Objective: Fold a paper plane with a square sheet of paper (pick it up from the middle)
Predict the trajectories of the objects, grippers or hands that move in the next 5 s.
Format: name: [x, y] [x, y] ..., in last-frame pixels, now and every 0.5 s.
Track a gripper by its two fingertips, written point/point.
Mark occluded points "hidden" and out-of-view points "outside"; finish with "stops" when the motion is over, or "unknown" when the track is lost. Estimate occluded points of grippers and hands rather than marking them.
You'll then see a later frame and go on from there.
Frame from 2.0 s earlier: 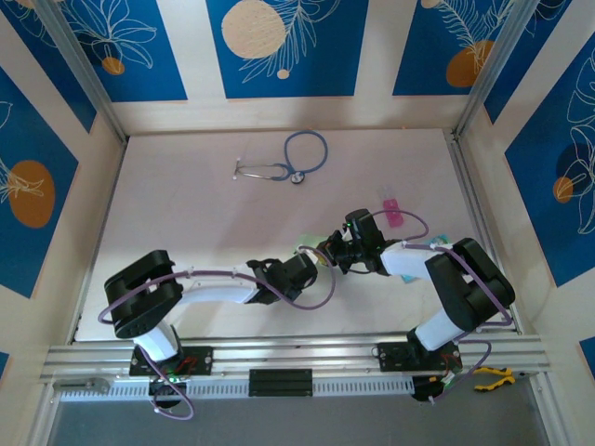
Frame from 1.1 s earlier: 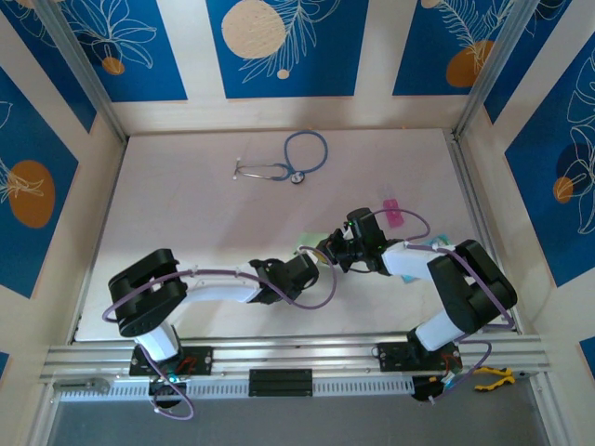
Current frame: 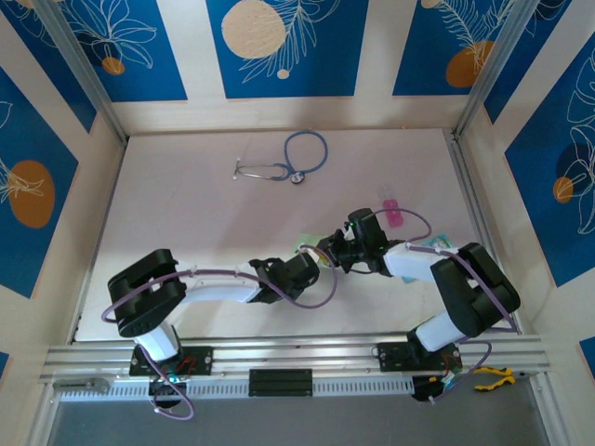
green folded paper: [306, 256] [307, 256] [308, 256] [309, 256] [313, 257] [317, 257] [322, 257] stops
robot's left gripper: [292, 275]/[293, 275] [293, 272]/[293, 272] [296, 273]/[296, 273] [303, 274]/[303, 274] [307, 277]/[307, 277] [312, 277]/[312, 277] [318, 278]/[318, 278] stops
robot's right gripper: [316, 251]/[318, 253] [329, 244]/[337, 253] [336, 254]/[344, 263] [331, 256]/[338, 264] [328, 257]/[335, 265] [327, 259]/[332, 264] [330, 259]/[332, 261] [326, 260]/[326, 261] stops

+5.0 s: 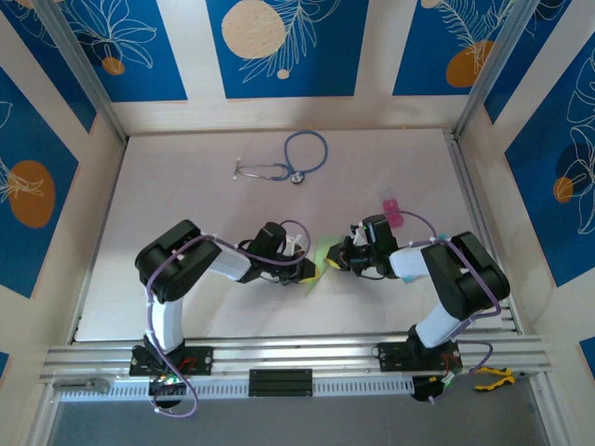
robot's left gripper: [318, 275]/[318, 275] [317, 276]/[318, 275] [314, 279]/[314, 279] [309, 285]/[311, 284] [308, 286]/[311, 285] [306, 288]/[311, 288] stops

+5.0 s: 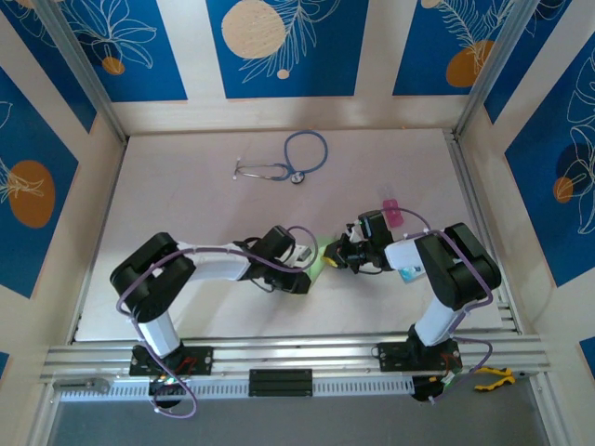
robot's left gripper: [303, 289]/[309, 290] [303, 289]/[306, 290] [299, 280]/[305, 282] [320, 268]/[321, 268] [323, 268]/[324, 268] [315, 274]/[315, 274] [314, 274]/[314, 274] [313, 278]/[313, 278] stops
robot's right gripper: [322, 257]/[323, 257] [322, 257]/[323, 257] [322, 257]/[323, 257] [322, 257]/[323, 257] [322, 257]/[323, 257] [322, 257]/[323, 257] [323, 256]/[324, 256] [320, 253]/[321, 254] [316, 262]/[316, 262] [325, 254]/[325, 254] [343, 238]/[343, 239]

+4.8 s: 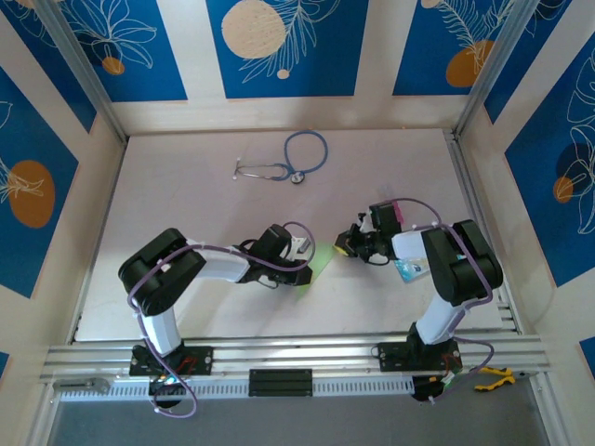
robot's left gripper: [311, 280]/[312, 280] [311, 281]/[311, 281] [311, 281]/[311, 281] [312, 277]/[313, 277] [321, 274]/[321, 274] [311, 281]/[312, 281] [306, 283]/[308, 283] [302, 291]/[305, 291] [296, 294]/[297, 295] [294, 291]/[295, 291] [307, 291]/[308, 291]
robot's right gripper: [336, 245]/[336, 245] [342, 226]/[342, 226] [324, 256]/[324, 256] stops

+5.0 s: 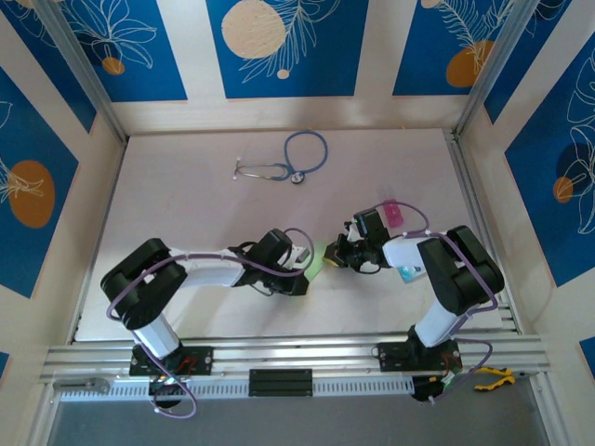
robot's left gripper: [307, 291]/[308, 292] [297, 299]/[297, 299] [289, 297]/[289, 298] [316, 279]/[316, 279] [304, 291]/[304, 291] [299, 286]/[300, 286] [313, 272]/[314, 272] [311, 276]/[312, 276] [312, 275]/[312, 275] [297, 256]/[303, 256] [291, 271]/[297, 270]
robot's right gripper: [326, 257]/[326, 257] [326, 257]/[326, 257] [326, 257]/[326, 257] [325, 257]/[326, 257] [326, 257]/[326, 257] [325, 257]/[325, 257] [325, 256]/[325, 256] [323, 254]/[323, 254] [338, 245]/[338, 245] [331, 250]/[333, 252] [329, 263]/[332, 265]

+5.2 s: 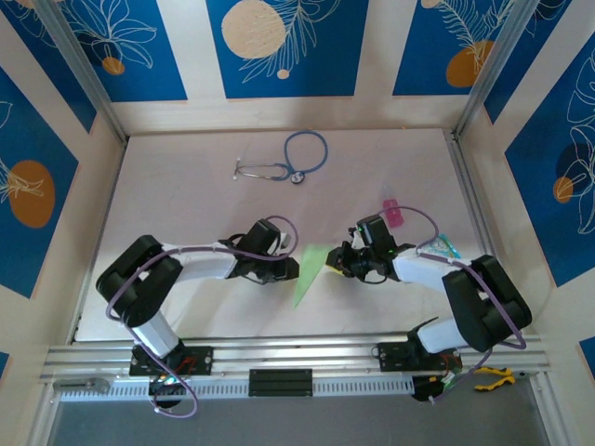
robot's left gripper: [292, 276]/[298, 275] [293, 279]/[299, 279] [295, 279]/[299, 279] [295, 280]/[300, 279] [301, 279]/[305, 279] [306, 277]/[307, 277] [307, 272]/[307, 272] [304, 270]/[305, 270] [292, 264]/[301, 264] [290, 270]/[300, 270] [289, 274]/[299, 274]
robot's right gripper: [327, 263]/[330, 266] [325, 268]/[328, 270] [323, 268]/[326, 271] [321, 269]/[324, 271] [321, 269]/[323, 271] [320, 268]/[324, 271] [315, 258]/[325, 264] [317, 263]/[320, 265] [316, 266]/[317, 266] stops

